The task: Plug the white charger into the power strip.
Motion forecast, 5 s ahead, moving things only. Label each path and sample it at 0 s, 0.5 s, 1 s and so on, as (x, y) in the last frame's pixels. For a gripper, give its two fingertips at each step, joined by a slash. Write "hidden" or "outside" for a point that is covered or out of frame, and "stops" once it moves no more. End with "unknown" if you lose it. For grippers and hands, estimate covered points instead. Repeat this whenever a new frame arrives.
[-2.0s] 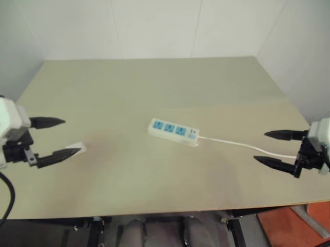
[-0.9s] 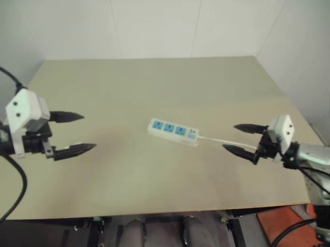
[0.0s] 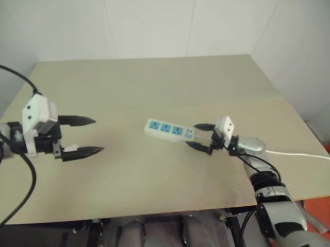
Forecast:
white power strip with blue sockets: (170, 131) (169, 132) (167, 133) (166, 134) (165, 136) (154, 149) (149, 165) (152, 166) (152, 163) (152, 162) (152, 161)
left gripper: (96, 121)/(104, 149) (94, 123)/(101, 150) (91, 124)/(98, 151) (90, 123)/(97, 150) (90, 120)/(97, 149) (92, 122)/(99, 149) (89, 123)/(95, 150) (62, 132)/(69, 156) (55, 132)/(61, 155) (67, 138)/(68, 158) (75, 142)/(74, 161)
right gripper: (193, 126)/(186, 142) (188, 127)/(180, 142) (184, 128)/(175, 144) (183, 129)/(174, 145) (182, 132)/(174, 147) (173, 139)/(170, 160) (167, 151)/(166, 173) (169, 153)/(168, 174) (169, 152)/(168, 172) stops

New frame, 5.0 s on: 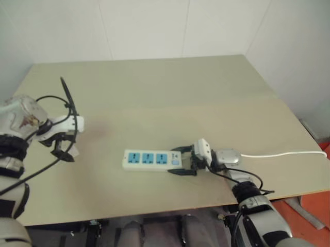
white charger: (69, 152) (70, 152) (71, 151) (72, 151) (73, 150) (102, 141) (144, 128) (155, 136) (158, 146) (160, 154) (160, 156)
left gripper: (75, 142)/(74, 161) (77, 143)/(76, 161) (79, 143)/(80, 160) (81, 144)/(83, 160) (82, 146)/(84, 156) (111, 137)/(111, 143) (152, 120)/(153, 127) (164, 128)/(164, 136) (167, 137)/(167, 145) (168, 145)/(168, 154) (167, 147)/(168, 155)

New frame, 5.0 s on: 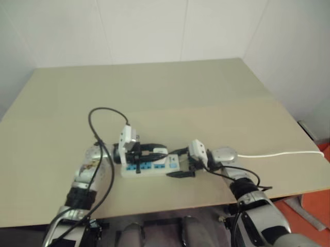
white power strip with blue sockets: (150, 166) (151, 167) (151, 167) (151, 167) (151, 167) (151, 167) (151, 167) (151, 167) (152, 167) (152, 167) (158, 164)
white charger: (160, 156) (160, 157) (163, 156) (163, 158) (163, 160) (162, 163) (160, 163) (160, 164) (160, 164) (161, 163) (168, 161)
left gripper: (167, 147)/(168, 155) (168, 149)/(168, 156) (171, 147)/(172, 155) (171, 148)/(171, 157) (170, 151)/(170, 159) (169, 154)/(170, 163) (167, 156)/(167, 164) (161, 153)/(162, 168) (152, 149)/(154, 172) (143, 146)/(145, 168) (113, 136)/(114, 160)
right gripper: (168, 154)/(166, 174) (168, 154)/(167, 175) (168, 154)/(167, 175) (168, 154)/(167, 175) (168, 154)/(167, 175) (168, 154)/(167, 175) (168, 155)/(166, 175) (168, 155)/(166, 176) (169, 155)/(167, 176) (169, 154)/(168, 178) (213, 139)/(211, 161)

